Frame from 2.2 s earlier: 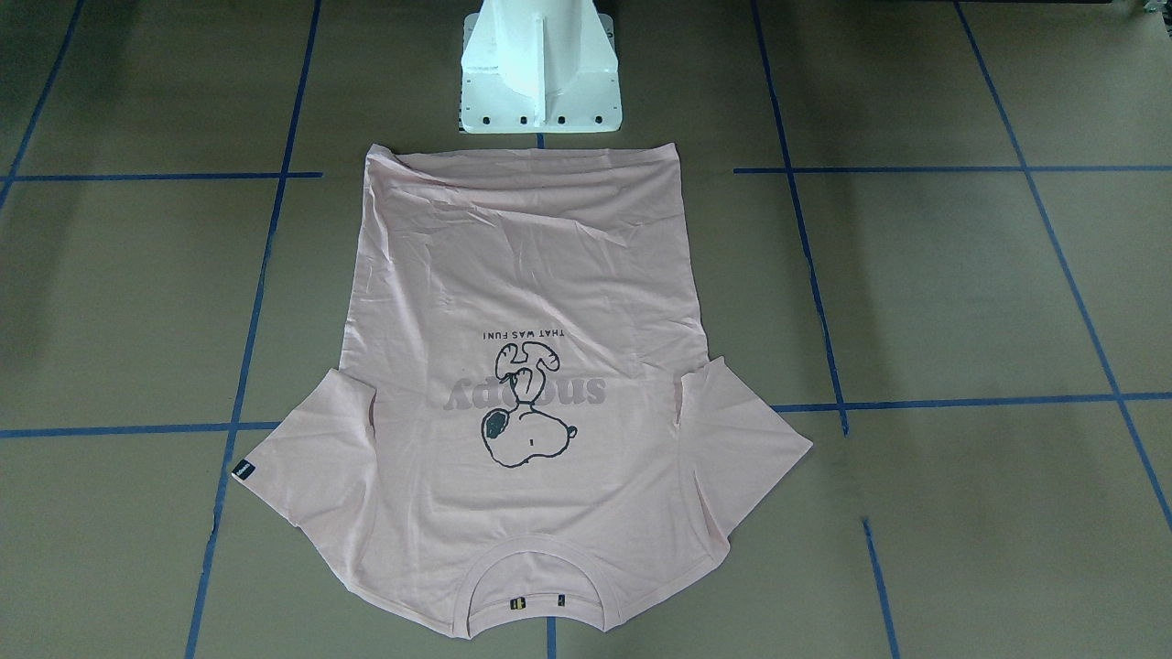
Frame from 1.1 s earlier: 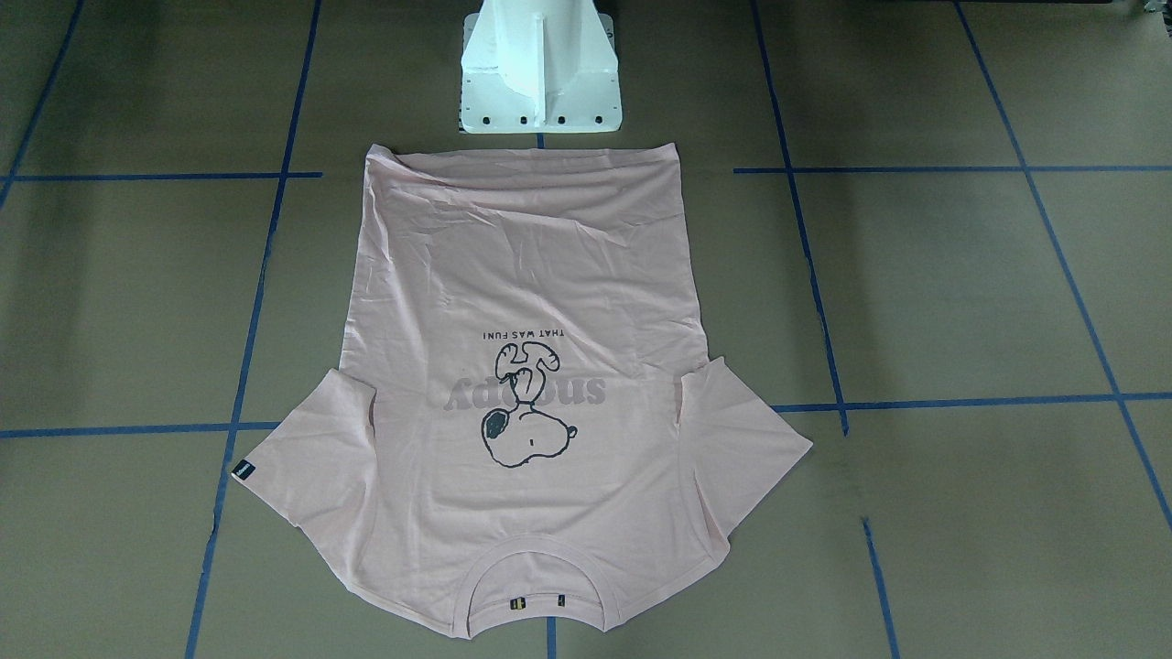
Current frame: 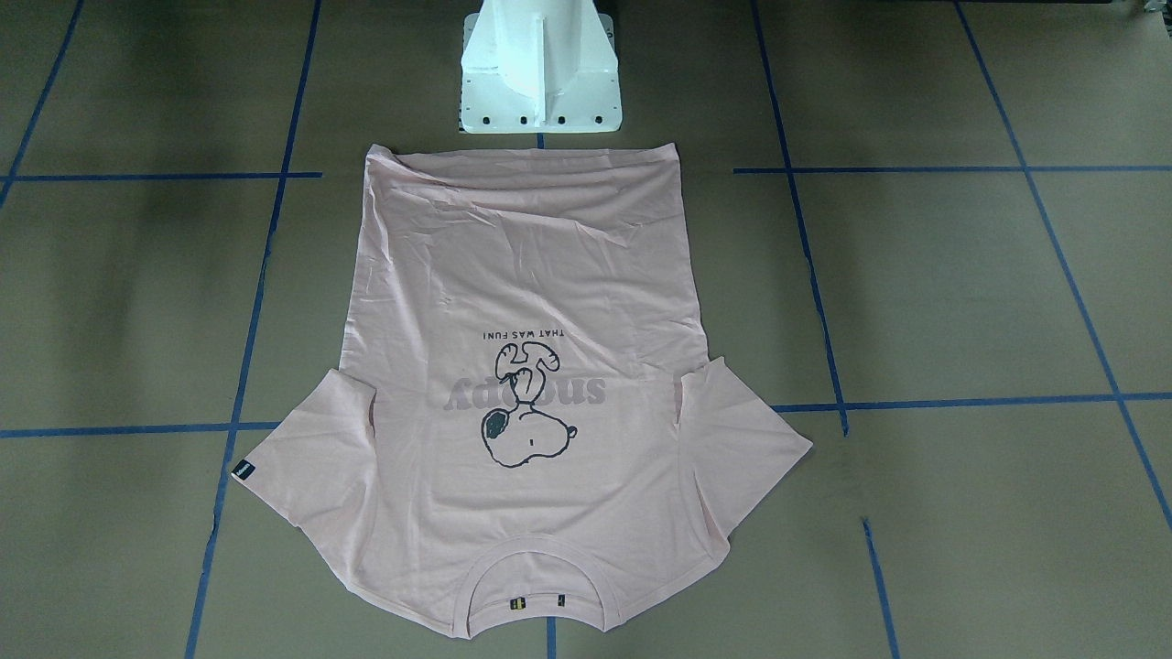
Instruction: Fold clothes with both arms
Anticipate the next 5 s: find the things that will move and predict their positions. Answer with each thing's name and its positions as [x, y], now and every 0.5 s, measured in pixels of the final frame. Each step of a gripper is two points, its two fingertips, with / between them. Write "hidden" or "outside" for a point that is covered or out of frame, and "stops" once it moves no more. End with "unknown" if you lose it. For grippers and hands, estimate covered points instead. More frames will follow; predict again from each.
robot's right gripper: outside [211, 425]/[134, 440] [265, 474]/[217, 480] [258, 483]/[216, 489] [260, 480]/[221, 485] [263, 479]/[224, 483] [264, 478]/[228, 482] [255, 481]/[249, 481] [317, 460]/[316, 460] [424, 457]/[420, 457] [473, 454]/[421, 452]

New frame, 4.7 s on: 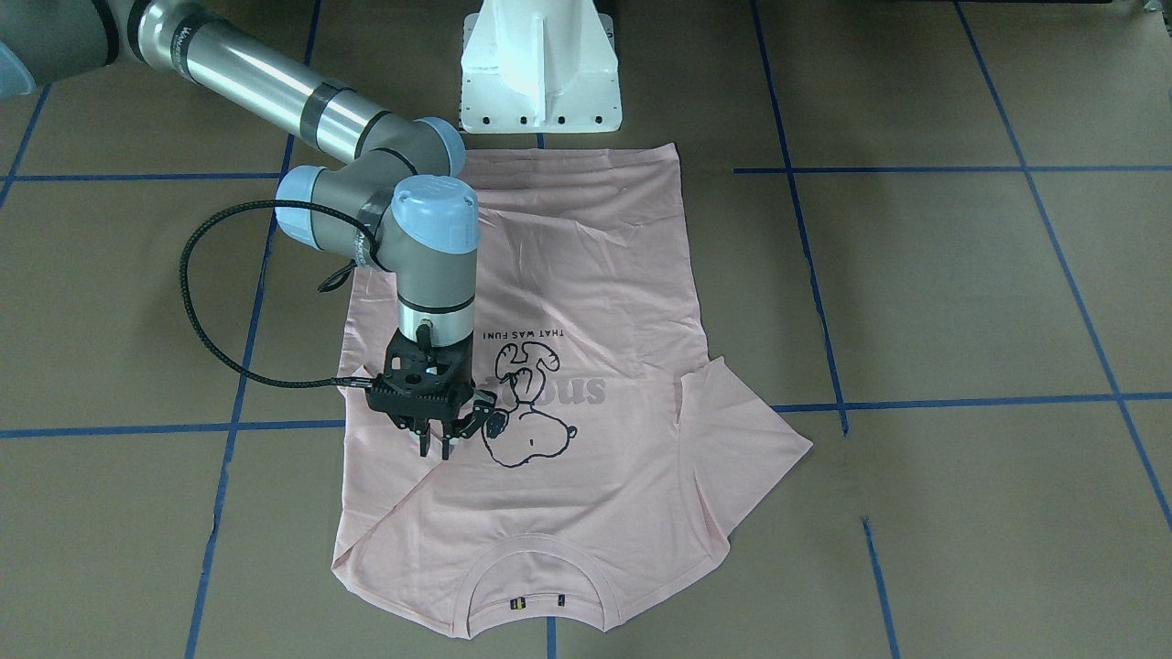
robot's left gripper: outside outside/[1150, 335] [1019, 407]/[950, 390] [862, 442]/[819, 440] [834, 453]/[799, 453] [820, 448]/[792, 449] [803, 448]/[803, 448] [784, 439]/[783, 439] [712, 418]/[712, 418] [637, 425]/[637, 426] [636, 428]/[621, 431]
robot's right gripper: [444, 456]/[427, 454] [461, 457]/[395, 458] [289, 431]/[199, 452] [198, 411]/[106, 438] [195, 411]/[102, 438] [194, 412]/[101, 438] [193, 413]/[100, 438] [193, 413]/[100, 438] [193, 413]/[101, 438] [197, 413]/[104, 439] [221, 405]/[131, 430]

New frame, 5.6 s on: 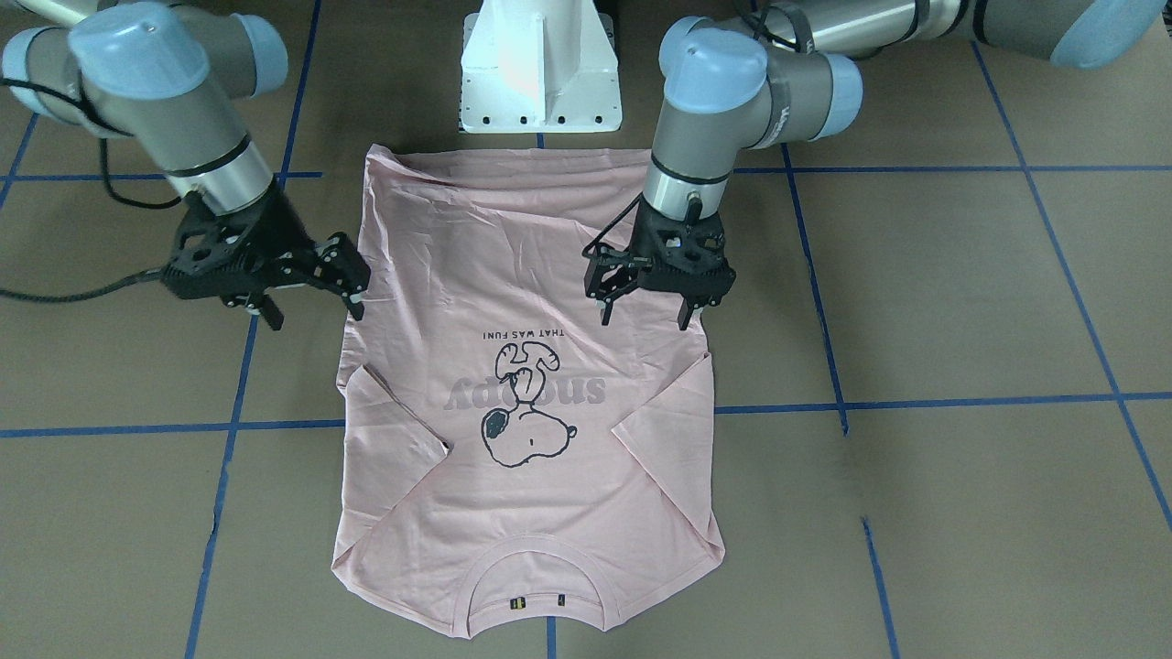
robot's left gripper: [678, 327]/[608, 321] [672, 214]/[608, 201] [678, 169]/[626, 166] [687, 165]/[659, 166] [681, 156]/[659, 157] [670, 154]/[663, 155] [664, 154]/[664, 154] [663, 153]/[663, 153] stops
robot's right gripper: [358, 318]/[284, 327] [403, 202]/[348, 202] [404, 163]/[356, 163] [405, 160]/[357, 161] [405, 160]/[357, 161] [406, 161]/[357, 161] [411, 155]/[366, 154] [399, 158]/[370, 155] [388, 165]/[361, 162] [388, 164]/[365, 161] [378, 163]/[378, 162]

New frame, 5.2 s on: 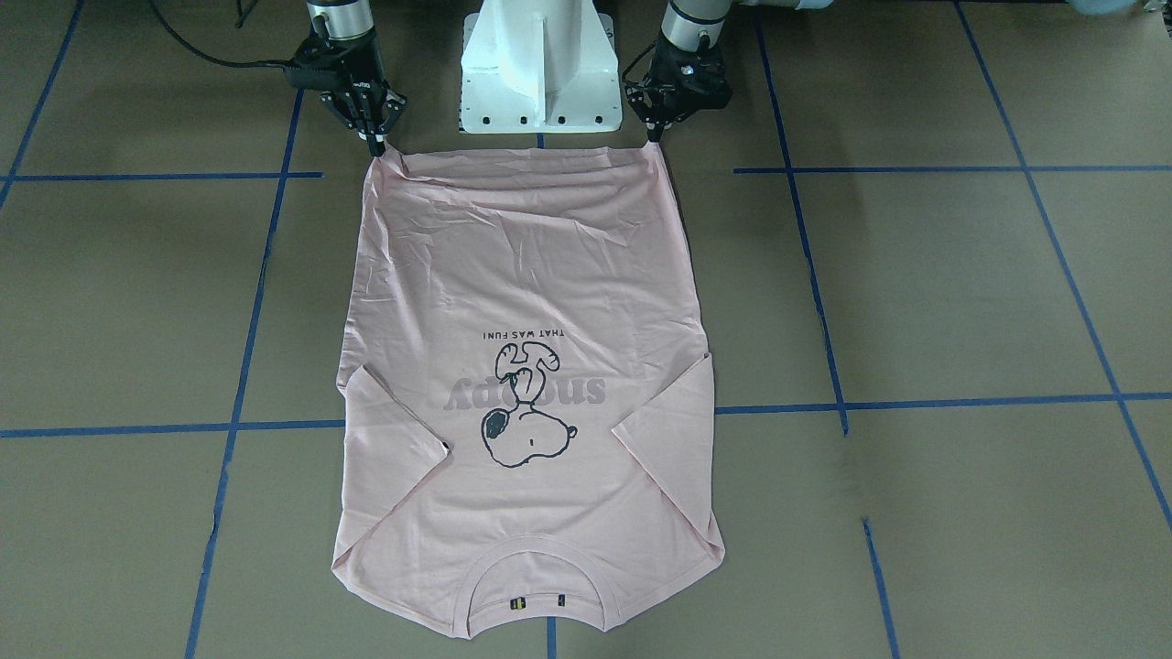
pink Snoopy T-shirt: [527, 390] [526, 346] [524, 302] [526, 305] [529, 350] [532, 380] [533, 384] stops
robot's left gripper: [651, 140]/[651, 140] [660, 49]/[660, 49] [679, 30]/[678, 30] [718, 153]/[718, 153] [737, 264]/[737, 264] [729, 370]/[728, 370] [738, 424]/[738, 424] [742, 428]/[741, 428] [741, 428]/[731, 427] [754, 418]/[694, 412] [741, 328]/[676, 316]
robot's right gripper: [380, 156]/[380, 156] [357, 79]/[357, 79] [328, 29]/[328, 29] [345, 141]/[344, 141] [329, 276]/[329, 276] [348, 416]/[347, 416] [346, 475]/[346, 475] [329, 483]/[329, 483] [323, 490]/[319, 489] [353, 483]/[296, 476] [350, 424]/[272, 426]

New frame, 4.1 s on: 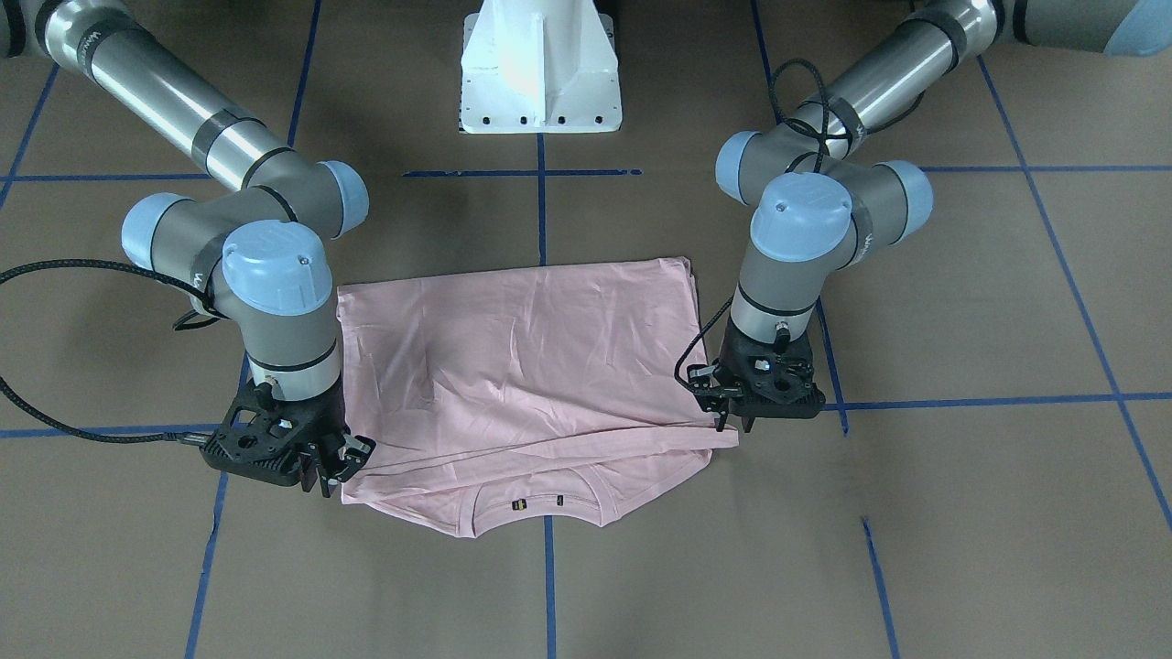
pink Snoopy T-shirt: [531, 390] [531, 390] [531, 390] [531, 390] [531, 390] [531, 390] [543, 396] [593, 419] [643, 442] [686, 461] [705, 467]
robot's left gripper: [743, 428]/[721, 427] [758, 407]/[690, 400] [731, 305]/[667, 294] [692, 271]/[657, 270] [697, 277]/[664, 278] [689, 273]/[660, 273] [676, 272]/[676, 272] [727, 306]/[726, 306] [839, 428]/[838, 428] [894, 550]/[893, 550] [918, 555]/[885, 549]
robot's right gripper: [327, 491]/[317, 489] [353, 470]/[288, 466] [352, 419]/[274, 421] [355, 413]/[277, 416] [353, 414]/[276, 417] [352, 415]/[275, 418] [352, 416]/[275, 418] [353, 416]/[276, 418] [353, 416]/[276, 419] [358, 415]/[281, 418] [393, 410]/[317, 412]

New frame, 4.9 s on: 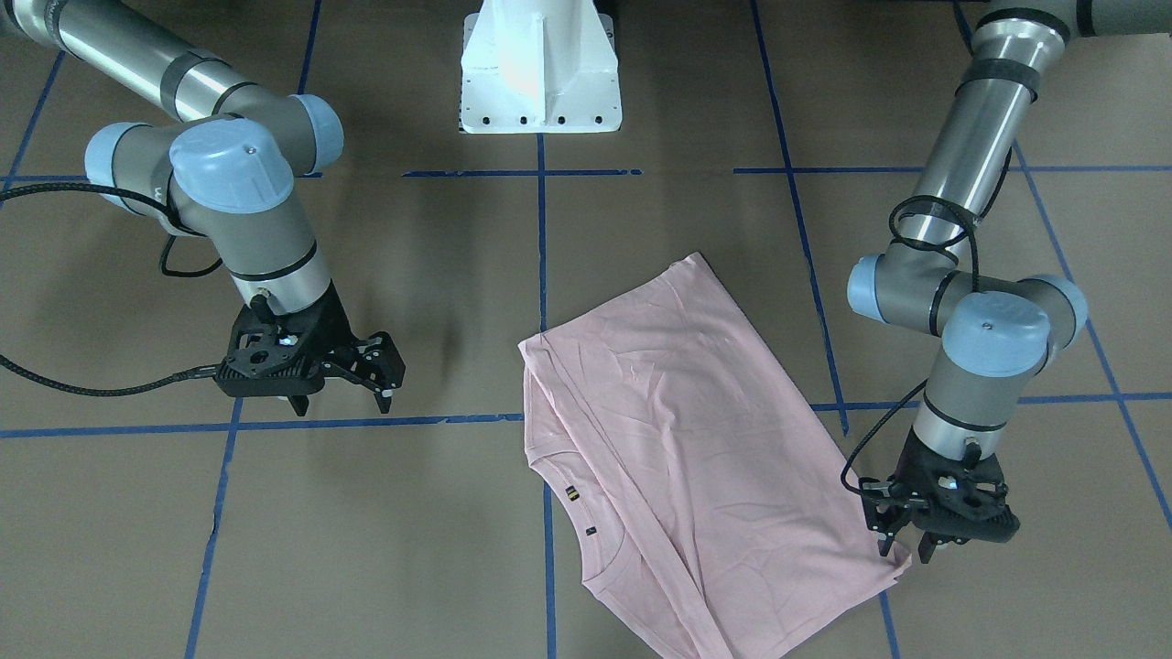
pink Snoopy T-shirt: [705, 467] [705, 467] [705, 467] [705, 467] [705, 467] [697, 464] [685, 461] [658, 448] [558, 384] [543, 372] [529, 362]
robot's left gripper: [915, 557]/[887, 552] [945, 542]/[870, 523] [945, 539]/[869, 520] [941, 537]/[866, 518] [940, 537]/[865, 518] [940, 537]/[865, 518] [940, 537]/[865, 518] [938, 537]/[863, 518] [934, 537]/[859, 517] [925, 533]/[850, 513] [855, 450]/[790, 432]
robot's right gripper: [383, 410]/[307, 413] [484, 420]/[420, 417] [554, 439]/[508, 434] [558, 434]/[524, 431] [547, 432]/[522, 431] [544, 429]/[523, 428] [530, 425]/[530, 425] [497, 384]/[497, 384] [437, 271]/[437, 271] [418, 251]/[415, 251] [439, 221]/[390, 225]

